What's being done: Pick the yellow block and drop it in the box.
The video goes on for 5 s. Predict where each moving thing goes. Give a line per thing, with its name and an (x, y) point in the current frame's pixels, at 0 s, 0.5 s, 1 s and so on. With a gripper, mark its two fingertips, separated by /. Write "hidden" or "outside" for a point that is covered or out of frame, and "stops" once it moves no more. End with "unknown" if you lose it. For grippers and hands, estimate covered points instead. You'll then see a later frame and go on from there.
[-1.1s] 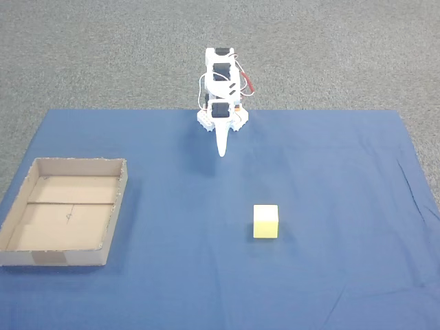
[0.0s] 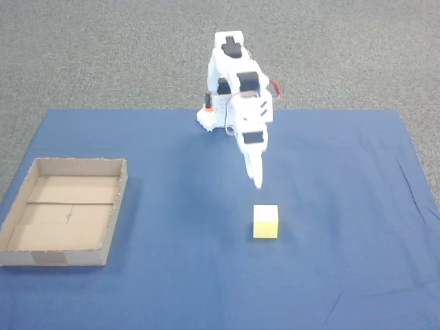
yellow block: (265, 221) (266, 220) (267, 219) (236, 135) (172, 132) (85, 182) (65, 197) (61, 203) (59, 207) stops
white robot gripper: (258, 188)/(251, 177) (264, 205)/(258, 196) (269, 223)/(265, 214) (237, 135)/(236, 131) (170, 130)/(174, 127) (79, 180)/(91, 176) (115, 179)/(125, 175) (184, 164)/(188, 161) (224, 155)/(224, 153) stops

